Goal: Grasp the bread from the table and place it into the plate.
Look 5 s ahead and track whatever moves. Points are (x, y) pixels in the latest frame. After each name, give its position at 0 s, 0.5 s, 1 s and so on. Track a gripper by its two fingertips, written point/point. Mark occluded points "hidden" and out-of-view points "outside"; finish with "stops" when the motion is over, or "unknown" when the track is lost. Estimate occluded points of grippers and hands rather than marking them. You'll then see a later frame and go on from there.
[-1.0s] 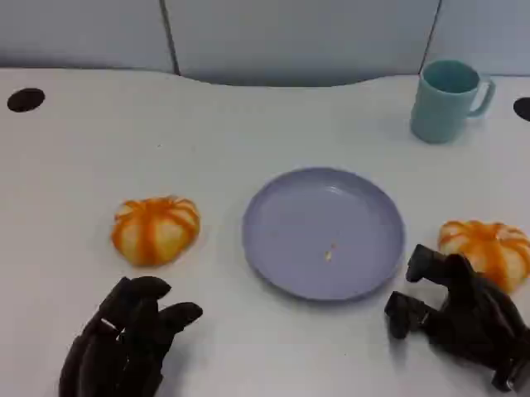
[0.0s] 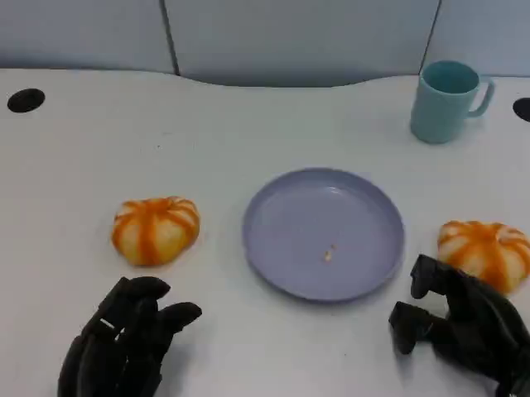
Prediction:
orange striped bread roll: (156, 231) (156, 231) (156, 231) (156, 231) (156, 231) (156, 230) (157, 223) (170, 203) (206, 165) (296, 178) (311, 203)
left gripper: (200, 311)/(169, 288) (182, 317)/(186, 242) (161, 295)/(184, 196) (161, 269)/(187, 177) (166, 269)/(200, 199) (158, 264)/(196, 202) (154, 256)/(196, 201) (173, 240)/(207, 192) (214, 203)/(245, 164) (302, 214)/(334, 187) (313, 237)/(351, 213)
right gripper: (405, 351)/(417, 295) (399, 353)/(411, 298) (396, 352)/(408, 298) (397, 350)/(405, 296) (396, 352)/(406, 297) (396, 355)/(405, 300) (398, 359)/(407, 304) (398, 359)/(407, 305) (398, 358)/(407, 304) stops

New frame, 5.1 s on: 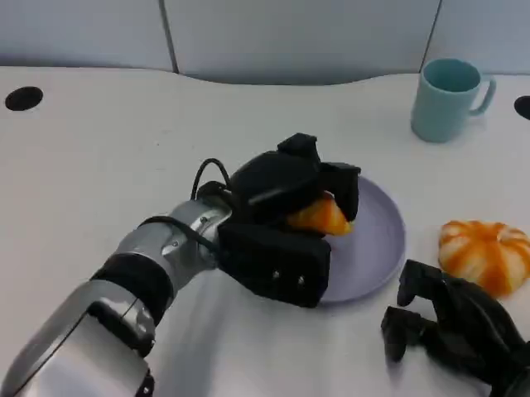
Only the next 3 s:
orange striped bread roll: (310, 208) (308, 250) (309, 260) stops
left gripper: (311, 241)/(350, 218) (304, 258)/(357, 200) (304, 254)/(360, 189) (314, 248)/(361, 181) (276, 248)/(283, 208) (198, 275)/(163, 279) (202, 302)/(165, 301)

